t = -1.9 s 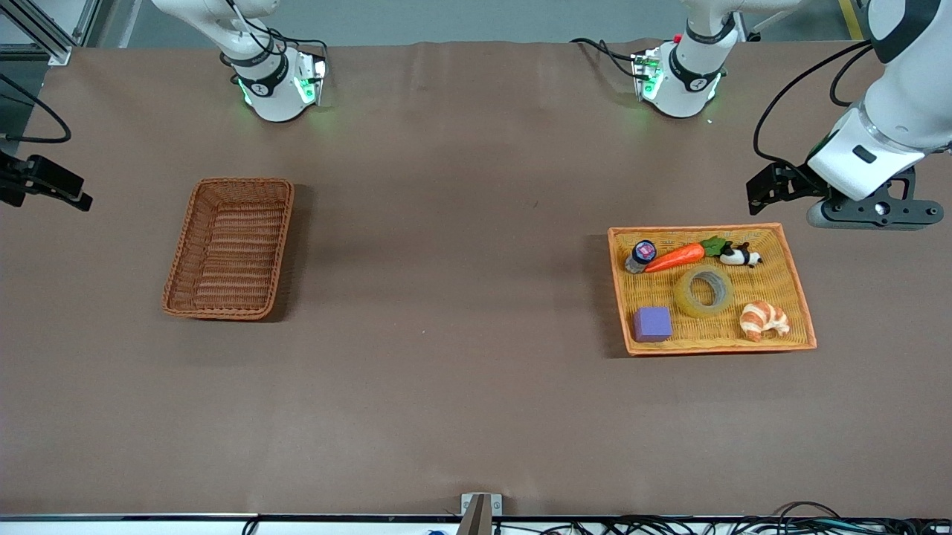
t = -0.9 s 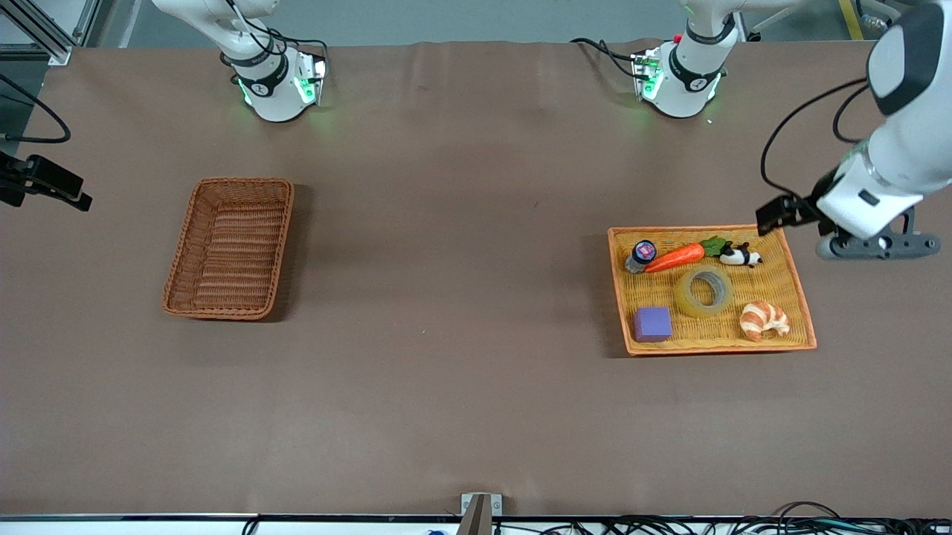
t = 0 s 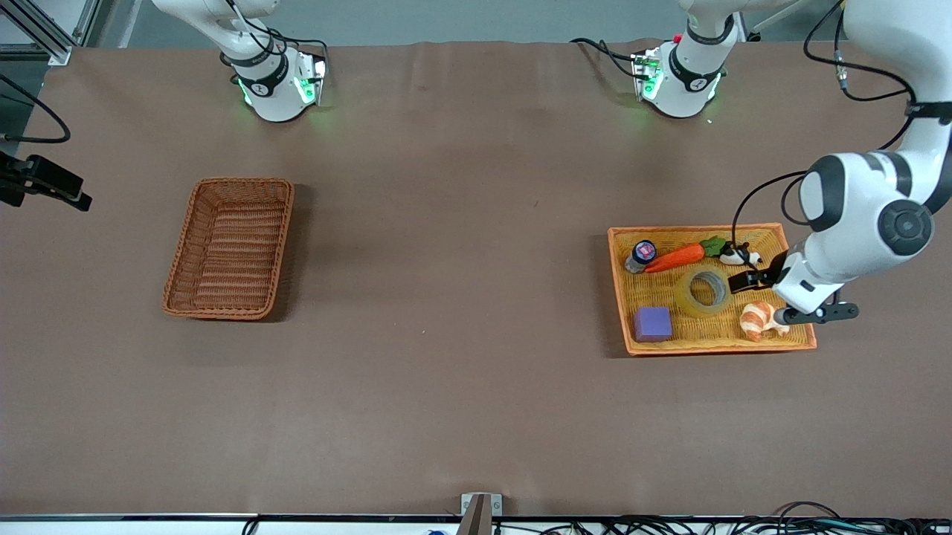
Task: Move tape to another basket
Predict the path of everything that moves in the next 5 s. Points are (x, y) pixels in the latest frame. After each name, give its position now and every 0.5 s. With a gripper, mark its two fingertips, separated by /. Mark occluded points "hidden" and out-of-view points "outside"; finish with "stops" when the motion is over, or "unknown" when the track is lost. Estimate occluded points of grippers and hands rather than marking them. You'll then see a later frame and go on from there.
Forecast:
yellowish tape roll: (704, 291) (704, 291) (702, 291) (695, 290) (642, 284) (507, 270) (446, 266) (432, 267) (424, 267) stops
robot's left gripper: (734, 290)/(776, 286) (714, 293)/(751, 289) (711, 295)/(730, 293) (727, 290)/(736, 289) (657, 289)/(667, 290) (522, 271)/(531, 270) (461, 259)/(470, 258) (432, 258)/(442, 257) (420, 263)/(453, 263) (492, 277)/(539, 276) (593, 261)/(646, 257)
robot's right gripper: (24, 201)/(86, 205) (24, 201)/(86, 205) (24, 201)/(86, 205) (24, 201)/(86, 205) (23, 200)/(85, 205) (23, 200)/(85, 205) (23, 200)/(85, 205) (23, 200)/(85, 205) (25, 201)/(87, 205) (116, 239)/(172, 235) (286, 265)/(333, 258)

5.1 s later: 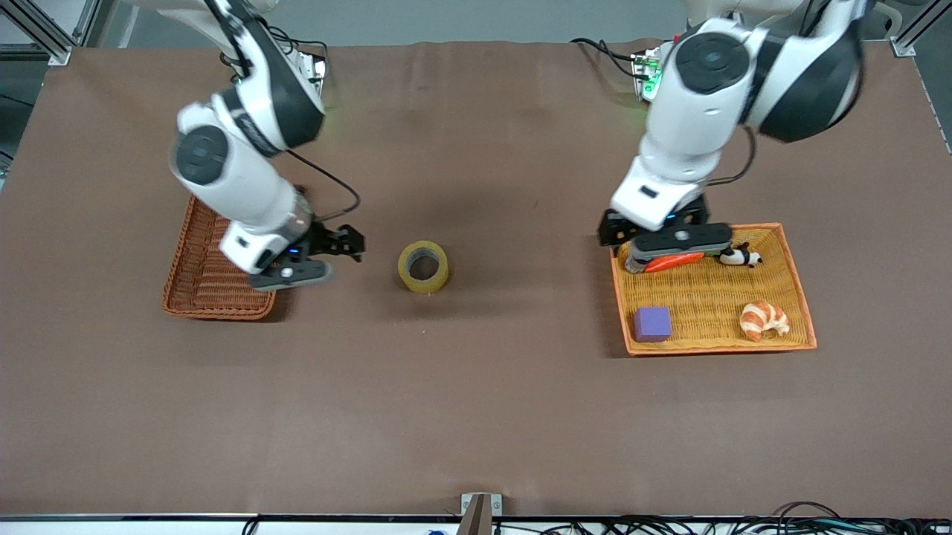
yellowish tape roll: (424, 267) (424, 267) (424, 267) (424, 267) (421, 268) (365, 277) (235, 254) (212, 243) (230, 247) stops
robot's left gripper: (617, 253)/(672, 248) (673, 232)/(730, 232) (707, 203)/(769, 205) (707, 196)/(769, 200) (734, 191)/(795, 195) (742, 190)/(804, 193) (743, 188)/(804, 190) (747, 192)/(809, 194) stops
robot's right gripper: (313, 265)/(358, 258) (359, 284)/(399, 277) (377, 278)/(415, 270) (385, 276)/(418, 269) (399, 272)/(407, 271) (340, 279)/(351, 279) (202, 254)/(213, 254) (188, 246)/(197, 245) (208, 250)/(217, 250) (194, 253)/(223, 252) (124, 251)/(173, 253)

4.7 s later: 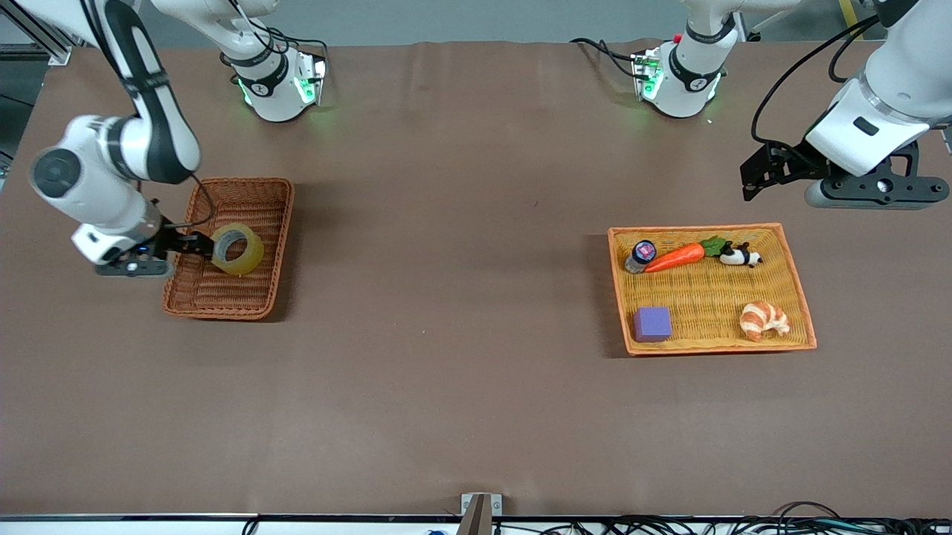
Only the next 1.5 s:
robot's right gripper: (167, 256)/(208, 256) (85, 237)/(140, 240) (30, 186)/(93, 189) (40, 194)/(102, 197)

